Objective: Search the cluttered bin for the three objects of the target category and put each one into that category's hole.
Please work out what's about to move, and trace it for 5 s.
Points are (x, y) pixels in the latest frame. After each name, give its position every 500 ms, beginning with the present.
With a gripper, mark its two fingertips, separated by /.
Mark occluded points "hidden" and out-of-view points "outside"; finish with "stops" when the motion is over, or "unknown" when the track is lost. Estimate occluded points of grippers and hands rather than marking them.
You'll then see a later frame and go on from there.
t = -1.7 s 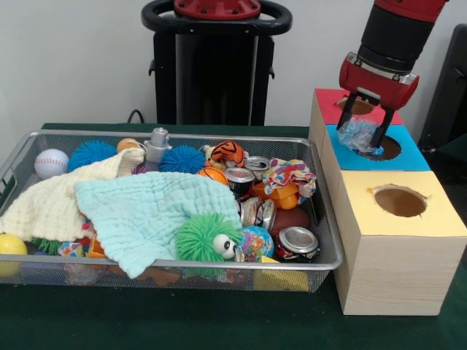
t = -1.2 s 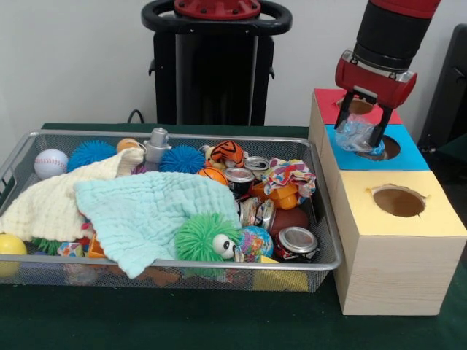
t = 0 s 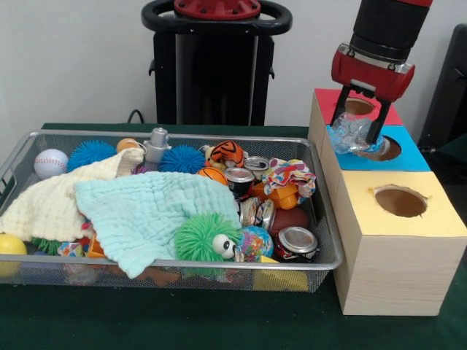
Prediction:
crushed clear plastic bottle: (356, 136) (362, 144) (364, 145) (363, 143) (361, 135) (366, 129) (370, 127) (371, 128) (376, 118) hidden hidden
gripper: (358, 141)/(333, 130) (370, 156)/(344, 147) (372, 156)/(345, 147) (371, 152)/(345, 143) (368, 142)/(342, 133) (369, 132)/(344, 124) (372, 133)/(348, 124) (372, 133)/(349, 125) (380, 118)/(356, 110) (391, 96)/(366, 89) (387, 95)/(361, 88)

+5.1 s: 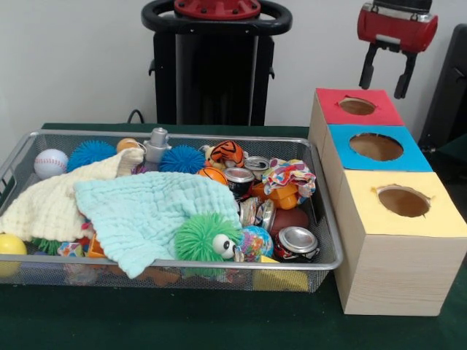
gripper: (386, 95)/(361, 88) (374, 92)/(348, 84) (342, 90)/(317, 82) (277, 113)/(253, 104) (199, 129)/(180, 118) (126, 145)/(111, 134) (81, 172)/(68, 161) (84, 210)/(69, 198) (141, 235)/(120, 224) (198, 245)/(174, 234) (195, 227)/(171, 215)

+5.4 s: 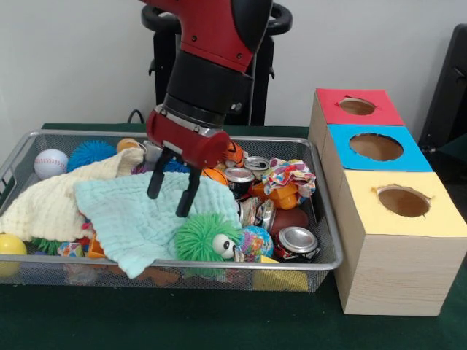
light blue cloth: (152, 214) (152, 214) (152, 215) (153, 216) (154, 216) (159, 212) (176, 200) (203, 187) (225, 177) (240, 165) (265, 159)
crumpled polka-dot paper: (290, 178) (290, 178) (290, 178) (290, 178) (290, 178) (291, 178) (299, 177) (300, 176) (309, 181) (315, 180) (315, 174)
gripper: (172, 211)/(150, 197) (146, 196)/(127, 182) (138, 211)/(121, 197) (138, 221)/(121, 207) (130, 214)/(130, 214) (148, 204)/(148, 204) (199, 186)/(199, 186) (237, 178)/(237, 178) (261, 169)/(261, 169) (280, 161)/(280, 161) (307, 150)/(307, 150)

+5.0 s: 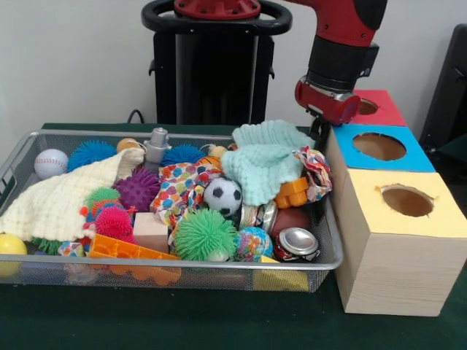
light blue cloth: (268, 158) (266, 157) (262, 159) (258, 160) (252, 159) (255, 155) (256, 160) stops
crumpled polka-dot paper: (314, 174) (316, 176) (314, 179) (311, 184) stops
gripper: (310, 149)/(310, 149) (308, 142)/(308, 142) (306, 144)/(290, 133) (296, 148)/(281, 136) (274, 133)/(260, 121) (224, 119)/(212, 108) (179, 127)/(169, 116) (164, 139)/(152, 127) (129, 161)/(118, 150) (90, 172)/(79, 160) (83, 196)/(72, 184)

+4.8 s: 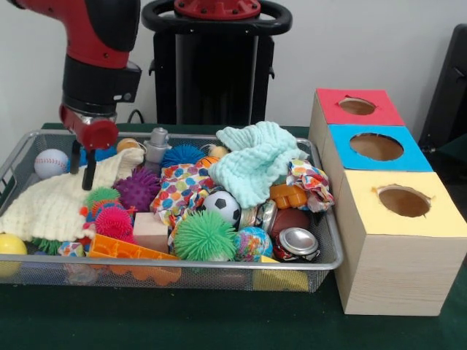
cream cloth: (64, 199) (55, 202) (55, 202) (56, 201) (99, 193) (139, 185) (171, 173) (206, 158) (213, 154) (217, 162) (217, 162)
green spiky ball: (51, 235) (51, 235) (56, 232) (61, 230) (80, 222) (97, 214) (100, 210) (104, 208) (101, 208) (84, 216) (84, 216)
gripper: (82, 182)/(71, 170) (58, 207)/(48, 194) (71, 221)/(64, 214) (73, 216)/(72, 216) (109, 191)/(109, 191) (162, 176)/(161, 176) (191, 161)/(191, 161) (226, 136)/(226, 136) (227, 130)/(224, 128) (228, 135)/(211, 123) (188, 134)/(175, 122)

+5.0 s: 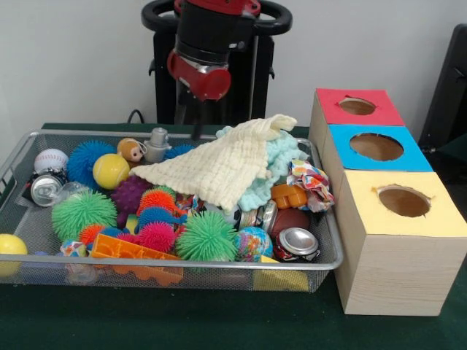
gripper: (211, 135)/(196, 123) (144, 133)/(134, 121) (107, 155)/(98, 143) (90, 190)/(80, 179) (78, 212)/(67, 201) (83, 233)/(71, 222) (94, 239)/(81, 227) (97, 239)/(83, 227) (89, 232)/(76, 221) (76, 208)/(63, 196) (77, 207)/(65, 194)

